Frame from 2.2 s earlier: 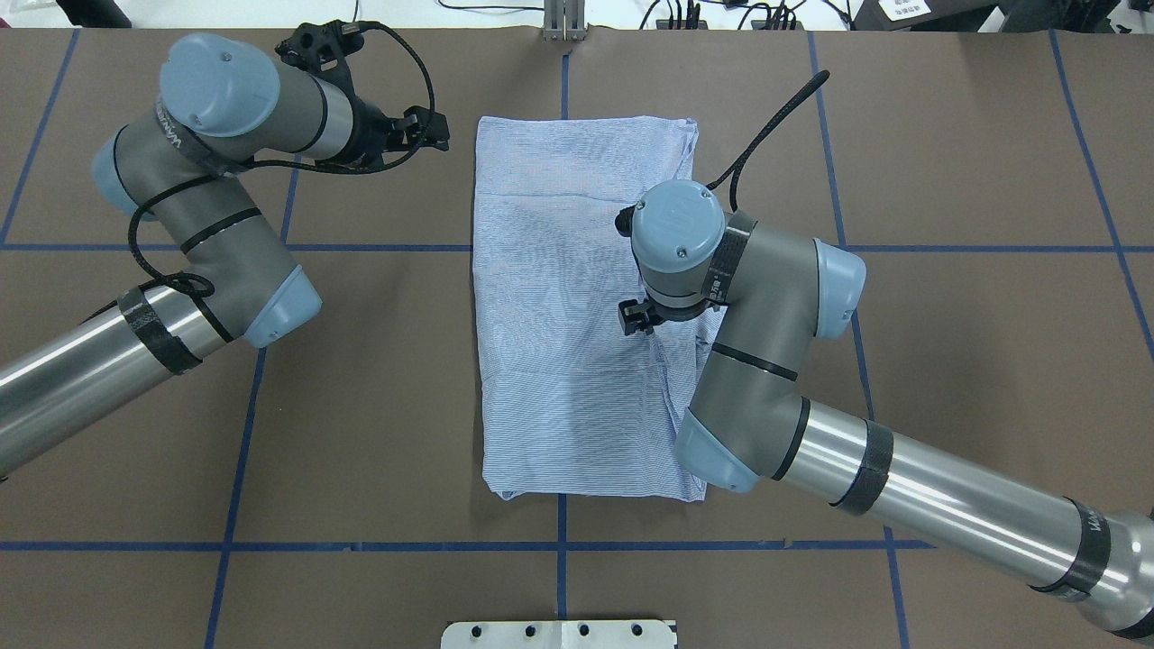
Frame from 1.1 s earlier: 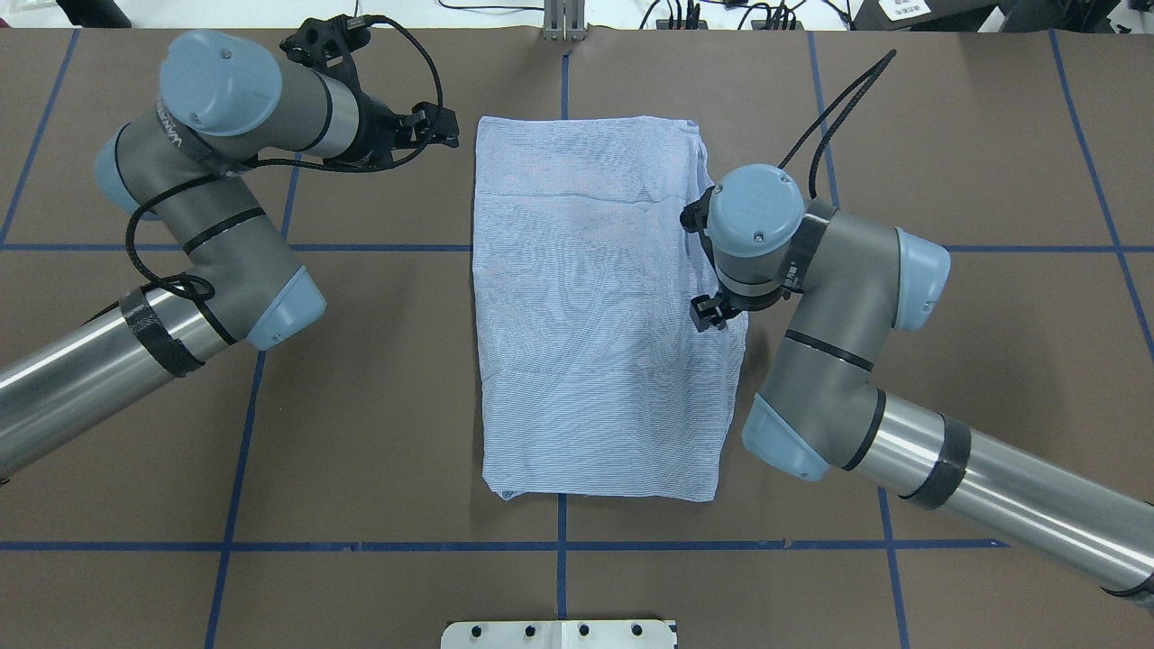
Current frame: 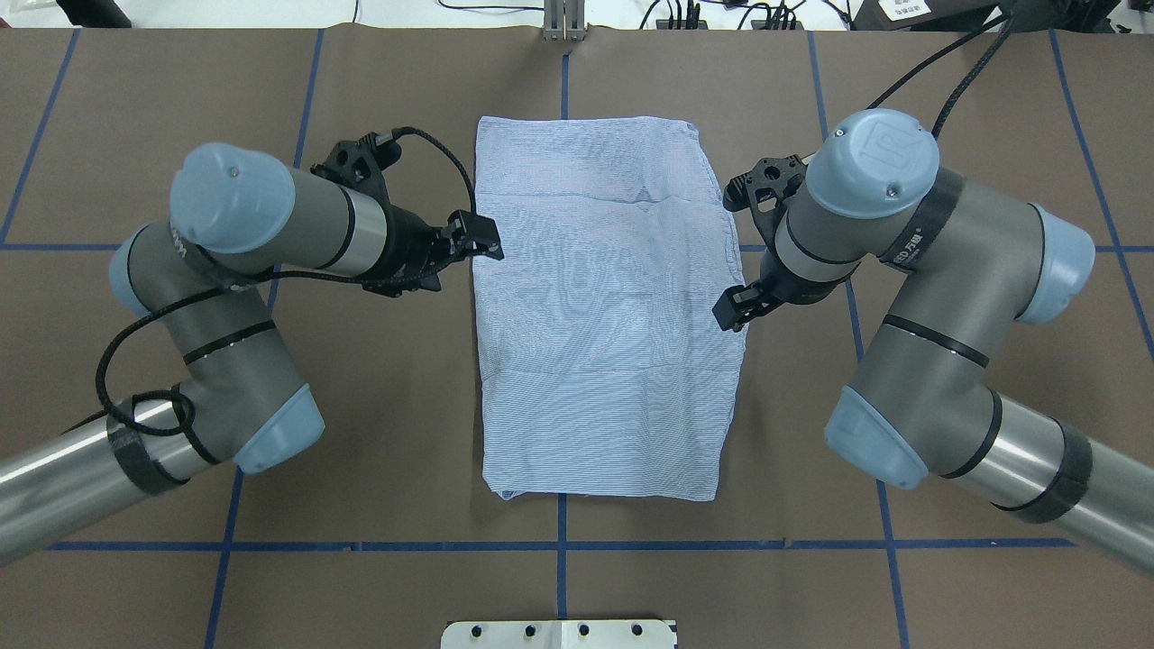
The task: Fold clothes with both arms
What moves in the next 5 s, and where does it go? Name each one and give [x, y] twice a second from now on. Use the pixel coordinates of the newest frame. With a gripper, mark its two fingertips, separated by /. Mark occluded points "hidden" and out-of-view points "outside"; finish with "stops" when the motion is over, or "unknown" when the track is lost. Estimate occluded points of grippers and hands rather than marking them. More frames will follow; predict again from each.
robot's left gripper: [442, 284]/[500, 256] [470, 415]/[528, 389] [478, 446]/[533, 425] [491, 437]/[524, 424] [471, 434]/[515, 417] [467, 446]/[519, 428] [477, 476]/[528, 459] [484, 472]/[521, 459] [502, 454]/[503, 454] stops
robot's right gripper: [735, 325]/[801, 298] [727, 332]/[796, 311] [723, 337]/[793, 318] [723, 338]/[793, 319] [723, 338]/[793, 319] [724, 339]/[794, 320] [727, 340]/[796, 321] [729, 341]/[798, 323] [720, 346]/[791, 335] [660, 395]/[733, 409] [640, 435]/[710, 459]

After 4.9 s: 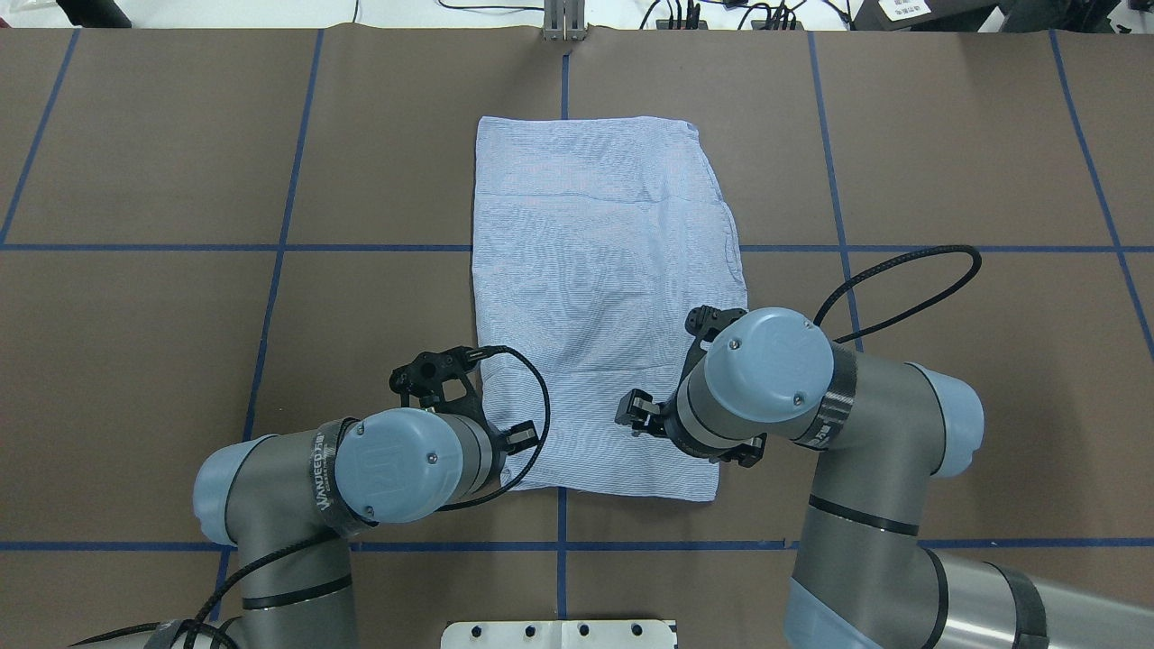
light blue striped shirt: [602, 310] [602, 310] [602, 310] [602, 310] [602, 310] [602, 310] [602, 309] [602, 307] [602, 305] [603, 315] [610, 376]
robot's left gripper: [500, 448]/[501, 448] [499, 447]/[500, 447] [499, 447]/[500, 447] [499, 447]/[501, 447] [499, 447]/[501, 447] [499, 447]/[500, 447] [498, 446]/[499, 445] [497, 444]/[498, 443] [497, 441]/[498, 441] [508, 457]/[509, 456] [500, 518]/[501, 517]
robot's right gripper: [640, 429]/[710, 452] [647, 441]/[715, 467] [651, 446]/[718, 471] [650, 467]/[717, 491] [651, 477]/[718, 500] [652, 478]/[716, 501] [659, 476]/[707, 494] [680, 471]/[685, 474] [678, 466]/[680, 468] [681, 479]/[684, 480] [710, 540]/[713, 541]

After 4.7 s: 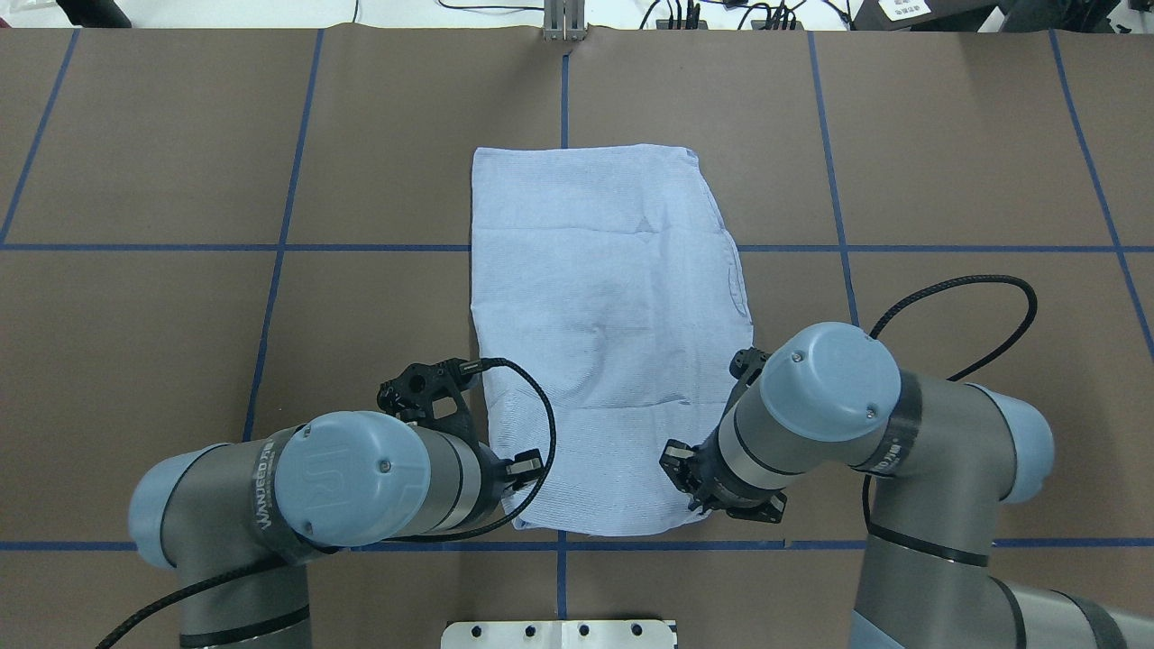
light blue striped shirt: [606, 341] [614, 410] [611, 415] [609, 389] [613, 372] [607, 353] [599, 331] [594, 316] [590, 309] stops
robot's left gripper: [508, 483]/[510, 483] [486, 550]/[487, 550] [476, 579]/[477, 579] [464, 454]/[466, 453] [490, 361]/[491, 360] [503, 287]/[504, 286] [496, 252]/[497, 251] [491, 236]/[491, 236] [498, 220]/[500, 218] [465, 187]/[496, 168] [424, 176]/[478, 141]
robot's right gripper: [694, 502]/[697, 503] [721, 580]/[724, 582] [739, 540]/[743, 542] [712, 414]/[715, 416] [707, 345]/[710, 347] [690, 300]/[692, 301] [680, 268]/[683, 269] [663, 248]/[666, 250] [660, 241]/[667, 246] [639, 215]/[685, 244] [608, 220]/[665, 255]

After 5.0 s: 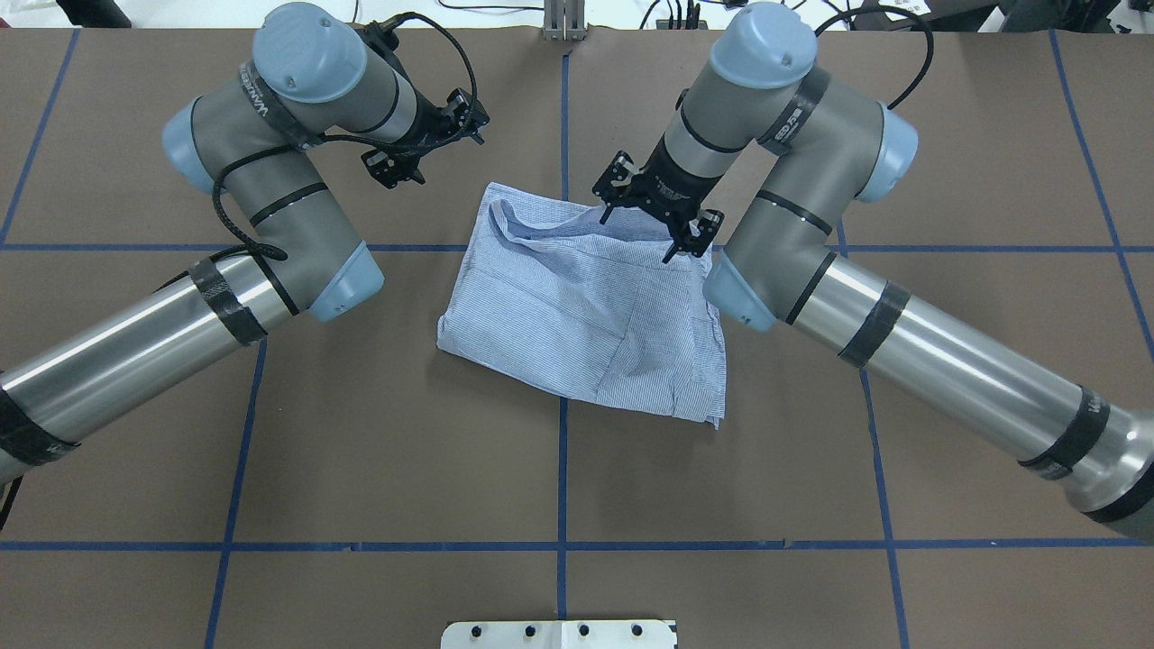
robot's left gripper: [422, 176]/[475, 141] [393, 170]/[447, 138] [378, 167]/[433, 134] [370, 165]/[426, 131] [297, 170]/[361, 152] [189, 166]/[265, 160] [1, 141]/[82, 156] outside outside outside outside
robot's right gripper: [605, 226]/[662, 260] [573, 272]/[630, 300] [570, 222]/[626, 246] [598, 165]/[655, 186] [668, 123]/[732, 135] [845, 104]/[917, 99] [1029, 130]/[1099, 115] outside outside outside outside

